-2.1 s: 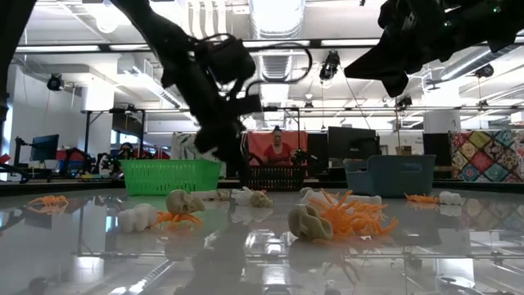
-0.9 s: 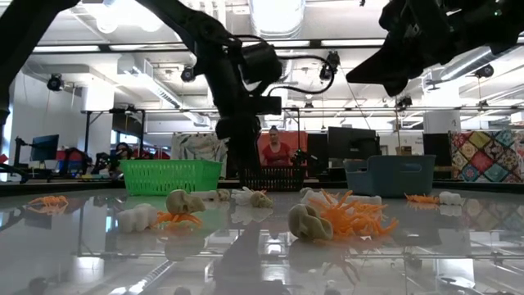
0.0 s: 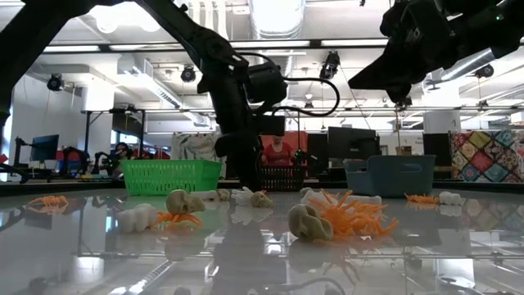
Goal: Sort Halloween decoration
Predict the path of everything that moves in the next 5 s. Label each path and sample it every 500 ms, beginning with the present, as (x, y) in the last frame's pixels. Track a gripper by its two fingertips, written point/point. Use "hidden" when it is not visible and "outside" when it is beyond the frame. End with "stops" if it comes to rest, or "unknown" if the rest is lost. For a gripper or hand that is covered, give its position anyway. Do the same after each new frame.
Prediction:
orange toy spider: (259, 193) (259, 193) (257, 182) (263, 193) (263, 193) (263, 193) (263, 193) (263, 193) (264, 193) (265, 193) (265, 187)
robot's left gripper: (257, 192)/(255, 195) (257, 191)/(256, 192) (259, 182)/(259, 183) (277, 126)/(276, 124) (256, 163)/(254, 161) (263, 175)/(261, 175) (260, 185)/(259, 187) stops

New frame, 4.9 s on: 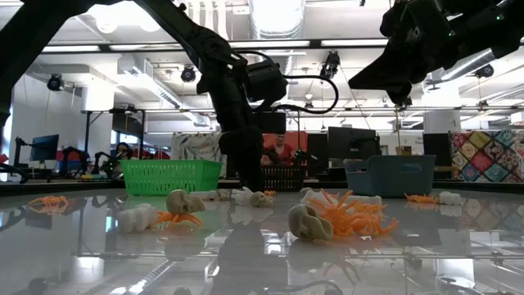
orange toy spider: (265, 193) (264, 164) (260, 145) (254, 150) (252, 161) hidden hidden hidden hidden hidden hidden
white toy ghost: (451, 198) (451, 198) (451, 198) (451, 198) (451, 198) (451, 198) (451, 198) (451, 198) (451, 198) (457, 198) (468, 197)
robot's left gripper: (260, 189)/(260, 190) (264, 175)/(263, 175) (269, 127)/(269, 126) (253, 152)/(254, 152) (248, 142)/(249, 141) (258, 73)/(257, 69) (209, 17)/(205, 6) outside outside (190, 1)/outside (191, 1)/outside
robot's right gripper: (349, 84)/(349, 84) (349, 84)/(349, 84) (349, 83)/(349, 83) (349, 82)/(349, 82) (341, 62)/(341, 62) (343, 85)/(343, 85) (385, 124)/(385, 125) (488, 155)/(488, 155) (461, 173)/(467, 173) (434, 187)/(450, 188) (444, 195)/(457, 196)

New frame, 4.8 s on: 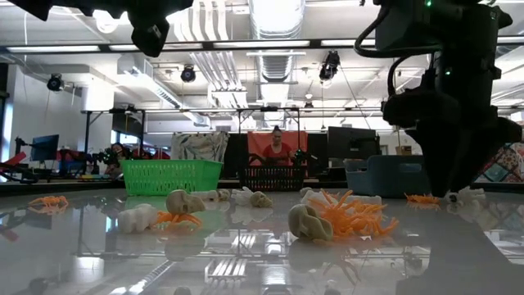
white toy ghost: (465, 197) (473, 197) (442, 196) (402, 195) (361, 194) stops
robot's left gripper: outside (191, 2)/outside (193, 7)/outside (223, 69)/(218, 61) (226, 75)/(222, 68) (236, 53)/(233, 46) (207, 6)/outside outside outside stops
robot's right gripper: (441, 194)/(457, 194) (458, 198)/(464, 198) (456, 171)/(456, 171) (383, 101)/(383, 102) (364, 105)/(364, 105) (362, 106)/(362, 106) (347, 128)/(347, 128) (349, 156)/(348, 156) (354, 167)/(353, 166) (360, 178)/(356, 175) (359, 191)/(351, 185)

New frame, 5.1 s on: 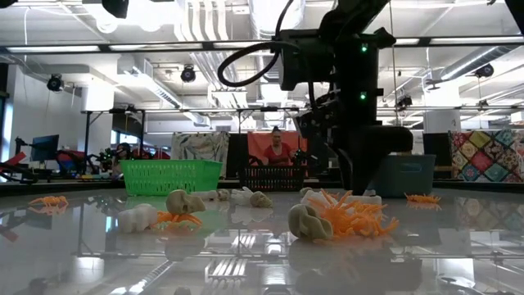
white toy ghost: (361, 194) (343, 166) (325, 138) (306, 110) (339, 124) (363, 141) (360, 158) hidden hidden hidden hidden
robot's left gripper: outside outside outside outside outside outside outside (203, 32)/(201, 24) (233, 71)/(229, 69) (269, 93)/(264, 93) (297, 134)/(294, 135)
robot's right gripper: (357, 193)/(350, 187) (356, 197)/(354, 195) (338, 173)/(338, 173) (298, 105)/(298, 105) (326, 102)/(326, 102) (356, 128)/(356, 128) (354, 124)/(358, 124) (334, 103)/(337, 109) (344, 84)/(347, 91) (363, 85)/(364, 92) (355, 84)/(356, 90)

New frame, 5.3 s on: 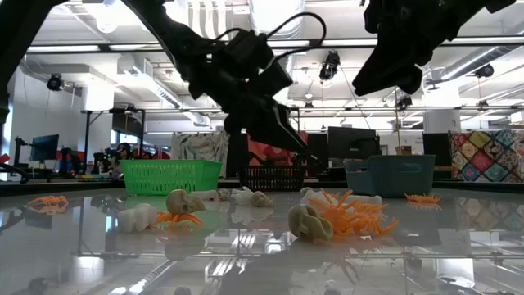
beige toy skull: (307, 193) (309, 193) (311, 190) (311, 185) (284, 146) (204, 131) hidden hidden hidden hidden hidden
robot's left gripper: (304, 147)/(300, 149) (307, 177)/(302, 181) (309, 188)/(306, 191) (307, 190)/(306, 190) (285, 127)/(283, 127) (183, 137)/(181, 137) (165, 166)/(163, 167) (163, 176)/(161, 177) (166, 172)/(163, 174) (195, 119)/(193, 118) (202, 72)/(202, 67)
robot's right gripper: (355, 86)/(356, 92) (354, 87)/(355, 94) (352, 86)/(354, 92) (352, 86)/(354, 92) (346, 79)/(348, 86) (342, 73)/(344, 80) (341, 71)/(343, 79) (341, 71)/(343, 79) (341, 71)/(343, 79) (343, 75)/(347, 84) (351, 100)/(356, 104)

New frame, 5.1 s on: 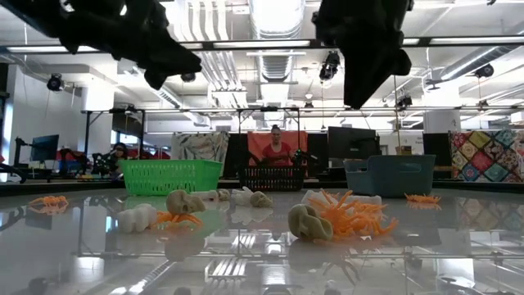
white toy ghost: (363, 202) (363, 202) (363, 202) (363, 202) (363, 202) (361, 194) (352, 159) (347, 116) hidden hidden hidden
robot's right gripper: (351, 104)/(356, 107) (358, 131)/(362, 133) (371, 164)/(374, 164) (378, 204)/(380, 197) (374, 202)/(375, 198) (372, 191)/(372, 191) (357, 154)/(357, 154) (365, 110)/(365, 110) (388, 154)/(388, 154) (398, 174)/(398, 174) (392, 172)/(388, 170)

